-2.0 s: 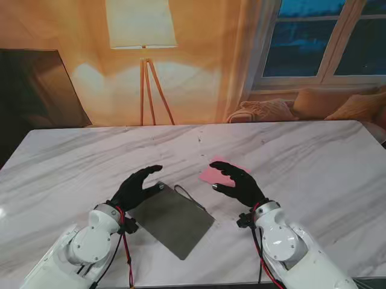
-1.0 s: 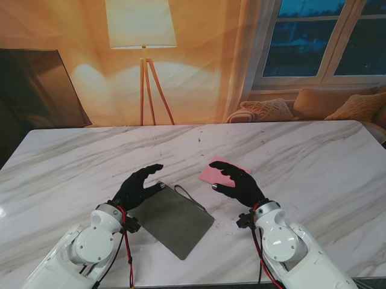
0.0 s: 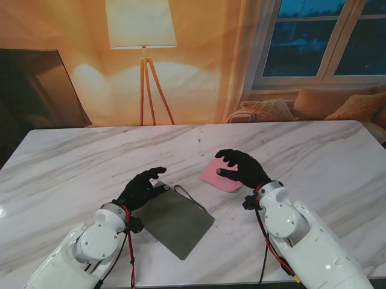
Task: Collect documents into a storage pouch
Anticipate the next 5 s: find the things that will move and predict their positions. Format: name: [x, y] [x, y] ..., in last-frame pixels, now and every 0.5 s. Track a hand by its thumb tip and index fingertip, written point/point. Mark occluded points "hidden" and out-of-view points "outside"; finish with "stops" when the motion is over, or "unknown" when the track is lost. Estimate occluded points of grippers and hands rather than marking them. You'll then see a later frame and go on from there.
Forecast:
left robot hand: [167, 187]/[166, 169] [167, 188]/[166, 171] [167, 189]/[167, 173] [161, 191]/[164, 174] [153, 192]/[163, 176] [156, 192]/[168, 179] [164, 192]/[168, 178] [163, 193]/[170, 180] [162, 195]/[170, 179] [160, 197]/[167, 181] [159, 197]/[164, 183]
right robot hand: [218, 172]/[216, 157] [219, 172]/[218, 158] [217, 183]/[216, 172] [209, 195]/[208, 182] [208, 197]/[207, 184] [208, 196]/[208, 184] [209, 197]/[208, 184] [208, 197]/[207, 185] stops

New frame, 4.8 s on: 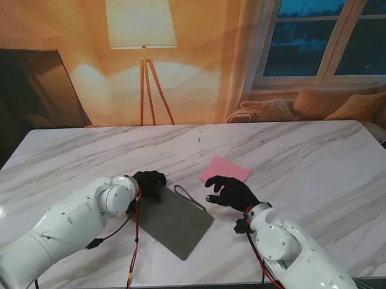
grey-green zippered pouch: [171, 219] [171, 220] [170, 223] [170, 225] [170, 221] [168, 215] [169, 209] [170, 204] [174, 200] [185, 195] [186, 199]
left robot hand: [159, 197]/[165, 183] [158, 196]/[162, 183] [156, 198]/[160, 185] [153, 199]/[159, 186] [152, 193]/[159, 180] [150, 187]/[157, 172] [151, 182]/[158, 167] [151, 178]/[158, 162] [151, 174]/[157, 158] [153, 171]/[160, 155] [168, 178]/[172, 159]
right robot hand: [206, 198]/[206, 186] [206, 199]/[205, 186] [206, 199]/[205, 187] [206, 199]/[205, 186] [206, 198]/[205, 185] [205, 198]/[203, 181] [202, 203]/[199, 187] [199, 207]/[196, 193] [201, 201]/[201, 189] [209, 191]/[206, 180] [207, 192]/[204, 183]

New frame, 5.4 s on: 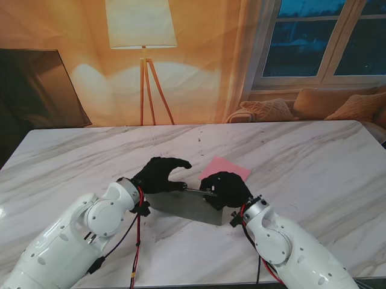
left robot hand: [186, 185]/[191, 167] [187, 189]/[191, 181] [184, 191]/[188, 187] [186, 189]/[189, 186] [186, 188]/[189, 185] [185, 188]/[188, 184] [186, 184]/[191, 178] [189, 182]/[195, 173] [191, 186]/[195, 179] [193, 190]/[195, 183] [191, 187]/[194, 182]
right robot hand: [204, 197]/[201, 188] [206, 198]/[202, 187] [210, 196]/[204, 182] [214, 194]/[209, 178] [210, 195]/[210, 183] [206, 197]/[208, 187] [204, 198]/[202, 187] [204, 200]/[198, 188] [205, 200]/[198, 187] [206, 199]/[198, 186] [207, 196]/[199, 184]

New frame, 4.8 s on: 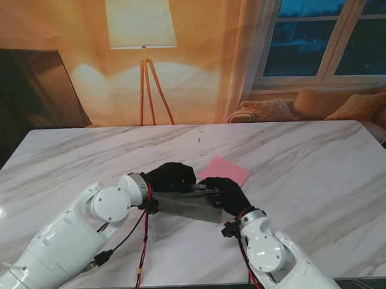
left robot hand: [191, 189]/[194, 183] [192, 185]/[194, 181] [194, 185]/[194, 181] [194, 185]/[195, 178] [198, 184]/[200, 179] [196, 183]/[198, 178] [191, 181]/[191, 175] [177, 181]/[177, 175] [157, 182]/[157, 176] [137, 182]/[137, 176] [130, 181]/[128, 175]
right robot hand: [206, 197]/[199, 185] [207, 195]/[200, 183] [207, 194]/[201, 182] [206, 194]/[203, 181] [206, 194]/[204, 182] [205, 194]/[205, 183] [203, 193]/[204, 184] [204, 193]/[205, 184] [207, 192]/[208, 183] stops

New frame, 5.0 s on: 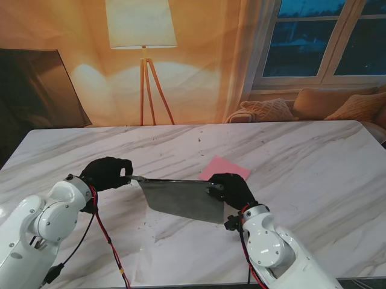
left robot hand: [130, 181]/[128, 175] [133, 192]/[133, 185] [138, 192]/[139, 182] [140, 179]/[149, 172] [141, 174]/[153, 170] [144, 173]/[157, 170] [150, 172]/[165, 171] [150, 174]/[159, 176] [149, 173]/[158, 175] [150, 173]/[159, 176] [150, 175]/[158, 179]
right robot hand: [207, 190]/[209, 182] [209, 191]/[210, 182] [208, 190]/[210, 181] [204, 194]/[206, 184] [203, 196]/[204, 187] stops

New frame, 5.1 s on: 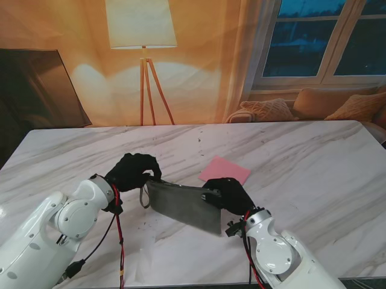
grey-green zippered pouch: [185, 205] [185, 205] [185, 205] [185, 205] [183, 203] [175, 197] [171, 195] stops
left robot hand: [150, 176]/[158, 180] [150, 179]/[161, 182] [148, 187]/[161, 182] [146, 191]/[160, 182] [145, 186]/[159, 181] [140, 182]/[151, 176] [136, 179]/[147, 173] [136, 181]/[146, 175] stops
right robot hand: [203, 196]/[203, 187] [203, 196]/[203, 187] [203, 196]/[203, 187] [203, 196]/[203, 187] [204, 196]/[203, 186] [205, 197]/[201, 186] [207, 194]/[203, 180] [216, 184]/[211, 170] [222, 181]/[219, 164] [226, 187]/[223, 168] [231, 193]/[227, 172]

